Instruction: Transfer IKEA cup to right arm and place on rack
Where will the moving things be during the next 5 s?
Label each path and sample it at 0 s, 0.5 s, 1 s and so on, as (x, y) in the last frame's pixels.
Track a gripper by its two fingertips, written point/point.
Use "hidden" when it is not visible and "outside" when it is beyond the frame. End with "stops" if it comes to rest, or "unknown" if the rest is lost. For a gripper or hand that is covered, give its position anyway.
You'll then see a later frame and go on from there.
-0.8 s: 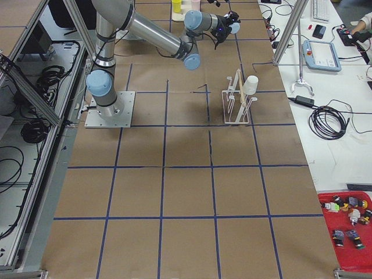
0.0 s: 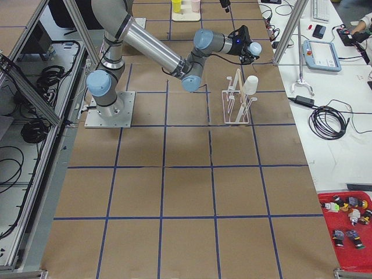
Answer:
light blue cup: (254, 49) (257, 68) (259, 87) (260, 97) (260, 95) (256, 99) (253, 103) stops
robot's left gripper: (229, 6)/(228, 12) outside/(215, 6) outside outside stops
robot's right gripper: (257, 45)/(259, 57) (265, 66)/(269, 76) (267, 87)/(271, 97) (264, 92)/(268, 102) (265, 89)/(268, 99) (262, 88)/(265, 98) (259, 90)/(263, 102) (259, 87)/(264, 101) (257, 82)/(260, 97) (242, 78)/(243, 93) (210, 58)/(209, 71)

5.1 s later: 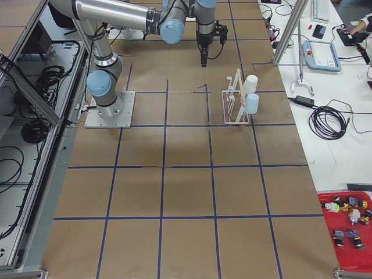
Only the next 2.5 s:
robot's right gripper: (206, 54)/(205, 67) (195, 42)/(195, 54) stops

